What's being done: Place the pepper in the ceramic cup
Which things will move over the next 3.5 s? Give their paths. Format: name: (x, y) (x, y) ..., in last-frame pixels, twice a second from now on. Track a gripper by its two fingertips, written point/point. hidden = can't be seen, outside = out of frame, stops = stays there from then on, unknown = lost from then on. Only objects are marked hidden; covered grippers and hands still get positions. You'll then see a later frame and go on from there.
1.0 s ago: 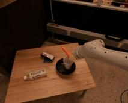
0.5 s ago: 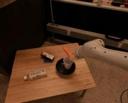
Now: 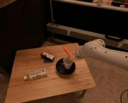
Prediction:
orange pepper: (68, 52) (69, 52) (68, 53) (69, 53) (69, 52) (70, 52) (69, 56) (68, 57)
robot's right gripper: (71, 56)/(73, 53) (72, 57)/(74, 54) (71, 57)/(72, 55) (71, 57)/(73, 54) (70, 59)/(74, 52) (70, 62)/(77, 50) stops

